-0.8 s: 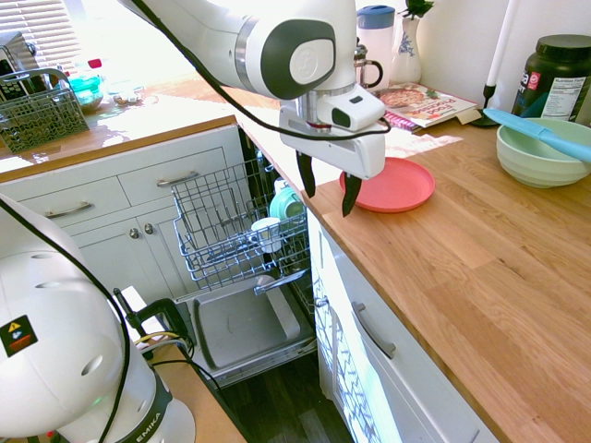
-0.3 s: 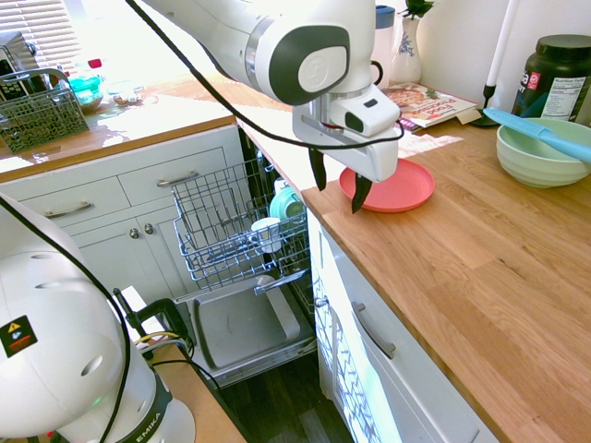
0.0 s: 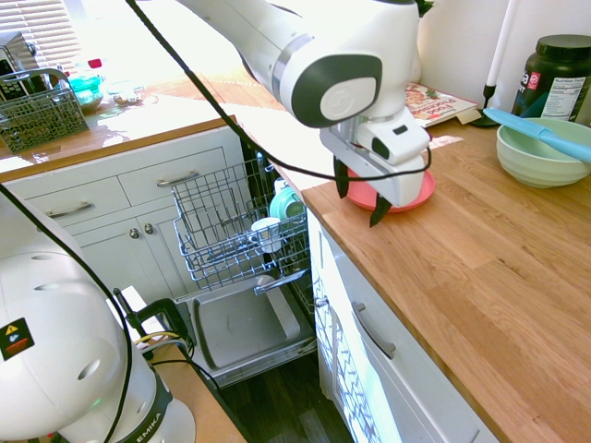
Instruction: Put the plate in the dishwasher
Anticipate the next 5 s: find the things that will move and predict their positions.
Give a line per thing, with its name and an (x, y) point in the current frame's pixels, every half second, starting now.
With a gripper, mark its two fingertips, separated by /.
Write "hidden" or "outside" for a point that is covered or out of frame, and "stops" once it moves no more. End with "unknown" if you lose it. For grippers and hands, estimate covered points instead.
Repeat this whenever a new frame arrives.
red plate: (387, 185) (387, 185) (385, 184) (382, 181) (374, 179) (365, 156) (346, 110) (274, 150) (229, 180) (223, 193) (218, 207)
robot gripper: (343, 197)/(371, 227) (376, 185)/(398, 222) (381, 188)/(399, 217) (384, 193)/(395, 212) (388, 197)/(391, 206) (398, 162)/(400, 168) (377, 94)/(380, 97) (286, 126)/(285, 129) (230, 151)/(225, 154) (227, 166)/(218, 169) (224, 182)/(211, 184)

